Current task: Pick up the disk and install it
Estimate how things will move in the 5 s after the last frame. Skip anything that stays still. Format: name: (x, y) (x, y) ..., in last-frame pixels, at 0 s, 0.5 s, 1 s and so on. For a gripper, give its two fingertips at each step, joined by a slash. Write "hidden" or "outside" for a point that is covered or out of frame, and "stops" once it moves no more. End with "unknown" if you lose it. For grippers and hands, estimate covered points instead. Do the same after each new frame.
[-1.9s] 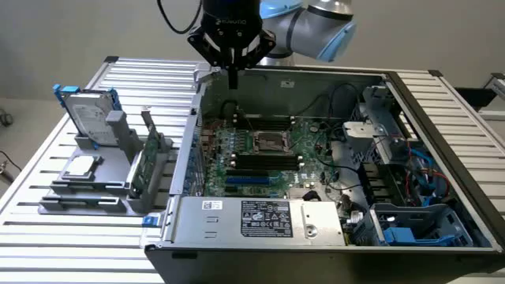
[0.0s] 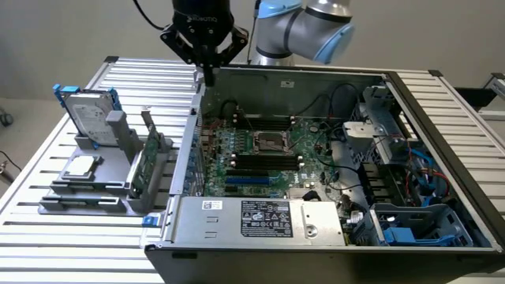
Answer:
gripper: (212, 88)/(212, 88) (199, 85)/(199, 85) (187, 82)/(187, 82) (175, 79)/(175, 79) (164, 78)/(163, 78) (152, 78)/(152, 78) (140, 78)/(140, 78) (129, 78)/(128, 78) (117, 78)/(117, 78) (106, 77)/(106, 77) (95, 77)/(95, 77)

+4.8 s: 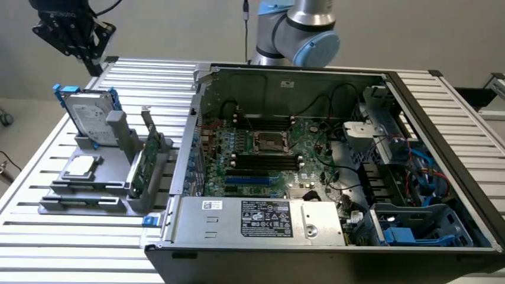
gripper: (99, 77)/(99, 77) (89, 77)/(88, 77) (78, 77)/(78, 77) (75, 77)/(75, 77) stops

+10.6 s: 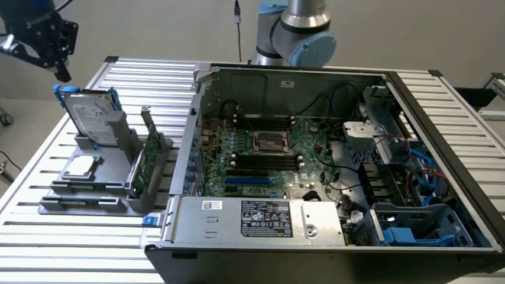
gripper: (67, 83)/(67, 83) (67, 83)/(67, 83) (67, 83)/(67, 84) (67, 83)/(67, 84) (68, 81)/(64, 86) (69, 78)/(60, 88) (72, 79)/(62, 91) (75, 82)/(65, 94) (77, 86)/(67, 98) (78, 90)/(69, 102) (80, 93)/(71, 105)

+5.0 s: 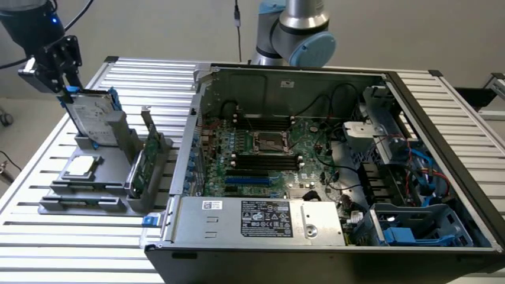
gripper: (80, 93)/(71, 105) (81, 96)/(72, 108) (81, 98)/(73, 111) (82, 100)/(74, 113) (82, 102)/(75, 114) stops

